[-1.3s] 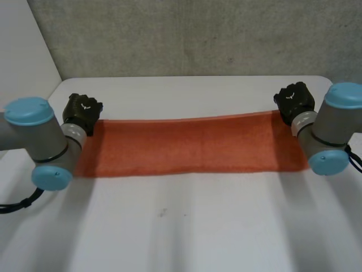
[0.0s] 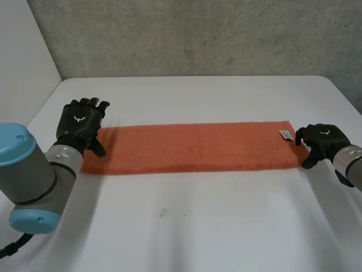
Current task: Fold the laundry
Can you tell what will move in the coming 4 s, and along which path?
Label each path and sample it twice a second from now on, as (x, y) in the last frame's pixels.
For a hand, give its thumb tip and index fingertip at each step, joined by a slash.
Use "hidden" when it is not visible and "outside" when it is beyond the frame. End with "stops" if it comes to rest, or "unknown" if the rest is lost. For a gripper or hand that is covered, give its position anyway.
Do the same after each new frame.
orange towel: (193, 148) (205, 148) (241, 153) (205, 152) (205, 152) (203, 152) (196, 152) (187, 151) (188, 152)
left robot hand: (103, 154)/(108, 104) (103, 157)/(109, 106) (104, 158)/(110, 107) (105, 160)/(111, 108) (107, 162)/(114, 110) (109, 163)/(116, 112) (118, 155)/(125, 102) (141, 143)/(149, 90) (173, 169)/(182, 128)
right robot hand: (304, 166)/(298, 144) (304, 157)/(303, 147) outside (201, 178)/(176, 142) (265, 179)/(256, 140) (254, 157)/(249, 131) (230, 131)/(224, 103) (212, 147)/(204, 101) (205, 167)/(197, 128)

